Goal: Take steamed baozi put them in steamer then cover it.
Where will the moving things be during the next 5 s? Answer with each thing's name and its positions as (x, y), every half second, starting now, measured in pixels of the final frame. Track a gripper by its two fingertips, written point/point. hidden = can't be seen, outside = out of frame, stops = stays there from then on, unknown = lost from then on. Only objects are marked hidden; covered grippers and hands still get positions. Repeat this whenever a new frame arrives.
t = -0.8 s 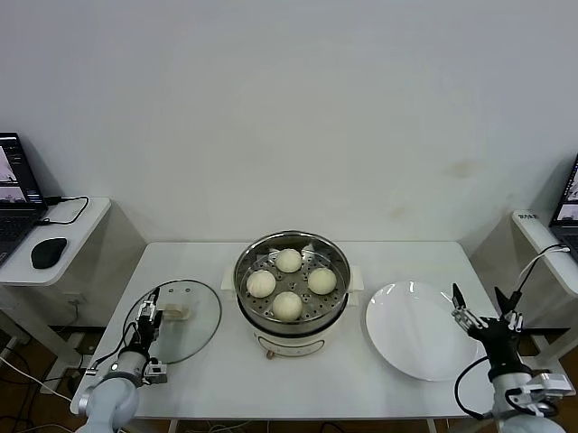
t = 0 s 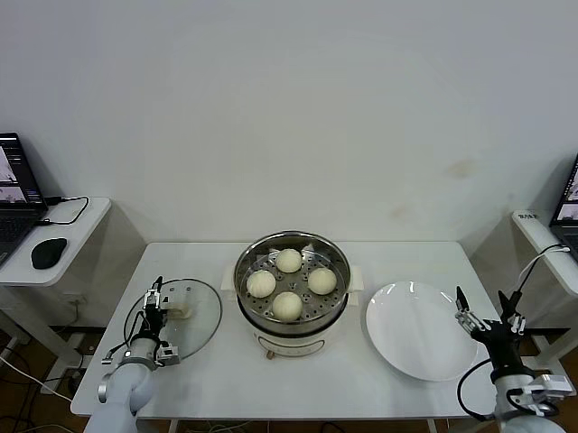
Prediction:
glass lid with cream handle: (172, 320) (172, 319) (160, 323) (155, 306) (161, 287) (206, 268) (252, 254) (291, 263) (293, 270) (293, 276) (293, 277)
robot's left gripper: (162, 275)/(168, 297) (161, 281)/(166, 296) (156, 292)/(157, 295) (146, 278)/(147, 280) (142, 255)/(143, 258) (167, 233)/(169, 236) (228, 215)/(229, 218) (278, 222)/(279, 224) (287, 229)/(287, 232) (289, 237)/(289, 240) (288, 239)/(288, 241)
robot's right gripper: (503, 295)/(465, 288) (504, 298)/(465, 291) (503, 298)/(464, 292) (497, 293)/(459, 287) (489, 290)/(452, 284) (483, 297)/(446, 291) (487, 304)/(449, 297) stops

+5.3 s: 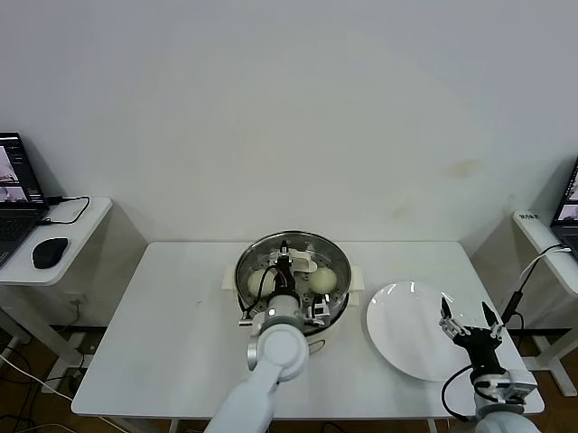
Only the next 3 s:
robot's left gripper: (289, 240)/(289, 242) (290, 242)/(290, 244) (292, 238)/(293, 250) (293, 232)/(298, 261) (270, 235)/(283, 265) (199, 264)/(237, 286) (163, 327)/(204, 337)
robot's right gripper: (486, 306)/(449, 299) (486, 306)/(449, 299) (486, 306)/(449, 299) (487, 308)/(450, 301) (479, 313)/(442, 307) (444, 324)/(408, 324) (432, 338)/(396, 339)

